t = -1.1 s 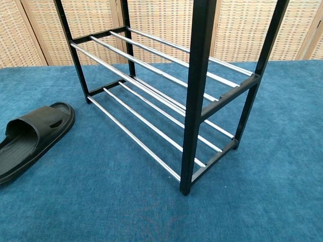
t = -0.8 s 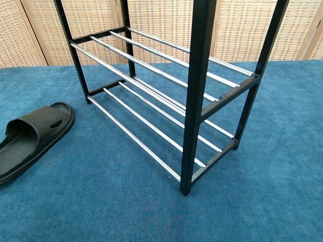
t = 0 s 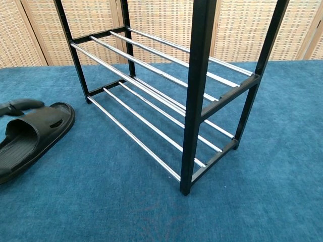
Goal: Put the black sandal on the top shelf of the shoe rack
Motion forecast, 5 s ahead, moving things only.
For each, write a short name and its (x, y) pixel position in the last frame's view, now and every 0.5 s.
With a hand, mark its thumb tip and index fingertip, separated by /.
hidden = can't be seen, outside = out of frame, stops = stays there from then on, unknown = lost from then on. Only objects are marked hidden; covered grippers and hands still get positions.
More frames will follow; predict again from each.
black sandal: (31, 140) (31, 140) (31, 138) (27, 134) (26, 134) (26, 134) (26, 133) (26, 132) (25, 126) (8, 98) (11, 37)
black five-fingered robot hand: (10, 171)/(44, 104) (23, 217)/(59, 156) (13, 202)/(38, 148) outside outside outside outside (12, 154)/(7, 114) (11, 147)/(8, 116) outside outside

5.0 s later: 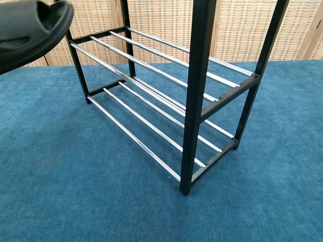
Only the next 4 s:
black sandal: (11, 37) (46, 24) (99, 27) (107, 25) (110, 32) stops
black five-fingered robot hand: outside (32, 42)/(27, 14) (92, 43)/(86, 20) (104, 39)/(95, 18) (103, 32)/(92, 7) (98, 29)/(88, 2) (73, 33)/(75, 2) (44, 37)/(59, 3) outside

